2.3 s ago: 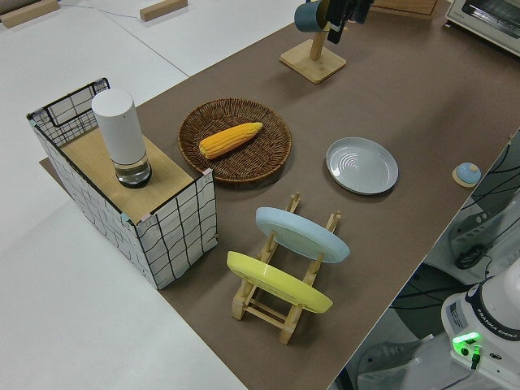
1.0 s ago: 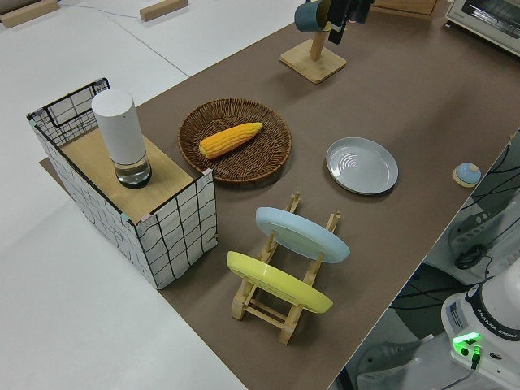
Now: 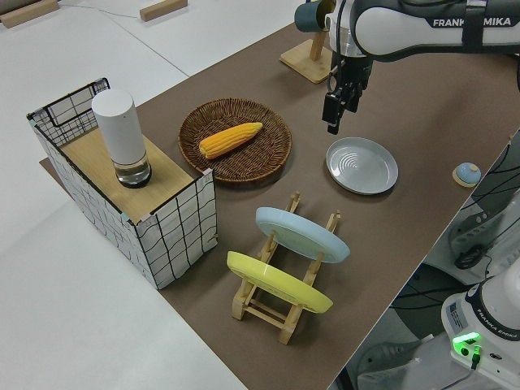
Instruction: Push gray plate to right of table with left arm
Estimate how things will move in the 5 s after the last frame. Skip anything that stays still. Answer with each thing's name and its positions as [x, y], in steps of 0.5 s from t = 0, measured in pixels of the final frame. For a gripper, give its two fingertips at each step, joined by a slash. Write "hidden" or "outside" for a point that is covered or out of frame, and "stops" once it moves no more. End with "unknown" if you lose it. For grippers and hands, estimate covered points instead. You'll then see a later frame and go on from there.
gray plate: [362, 166] [362, 166] [362, 166] [362, 166] [362, 166] [361, 166] [365, 162] [376, 151] [390, 138] [412, 125] [426, 113]
black robot gripper: [333, 132]/[353, 111] [337, 170]/[354, 148] [339, 194]/[355, 171] [338, 196]/[355, 173] [337, 198]/[355, 175] [339, 194]/[350, 180] [346, 184]/[351, 179] [359, 172]/[363, 168] [375, 159]/[379, 155] [398, 145]/[402, 141] [414, 133]/[417, 129]

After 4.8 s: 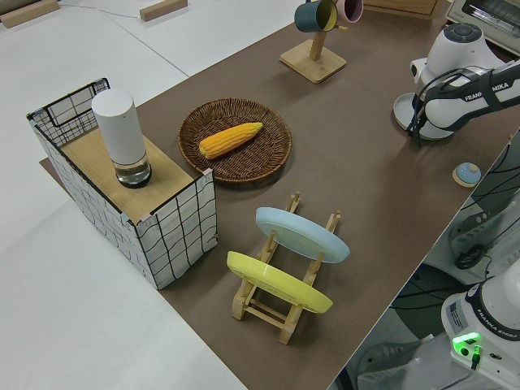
gray plate: [425, 116] [428, 109] [432, 103] [434, 97] [435, 92] [437, 88] stops
black robot gripper: [412, 136]/[415, 132] [416, 128]/[420, 124] [421, 121]/[424, 117] [423, 116]/[428, 110] [424, 113]/[432, 103] [425, 111]/[437, 96] [424, 110]/[438, 95] [421, 111]/[435, 94] [393, 99]/[409, 79] [365, 87]/[383, 65] [339, 72]/[361, 49]

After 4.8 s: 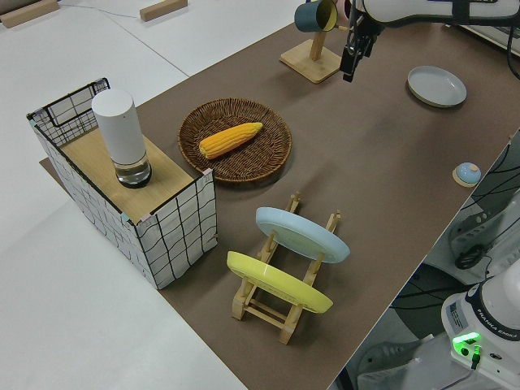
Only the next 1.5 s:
black robot gripper: [348, 80]/[367, 56] [326, 60]/[352, 38] [325, 48]/[353, 27] [327, 42]/[356, 23]

